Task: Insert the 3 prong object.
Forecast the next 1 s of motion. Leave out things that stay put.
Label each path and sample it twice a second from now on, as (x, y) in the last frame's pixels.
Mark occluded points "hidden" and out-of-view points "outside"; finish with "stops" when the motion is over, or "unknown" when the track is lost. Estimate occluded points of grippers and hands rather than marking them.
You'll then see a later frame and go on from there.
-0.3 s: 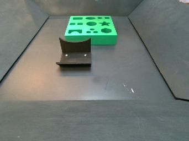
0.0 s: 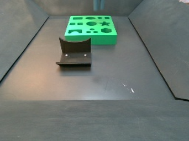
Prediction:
blue-gray three-prong peg: (99, 0) (92, 12) (92, 15)

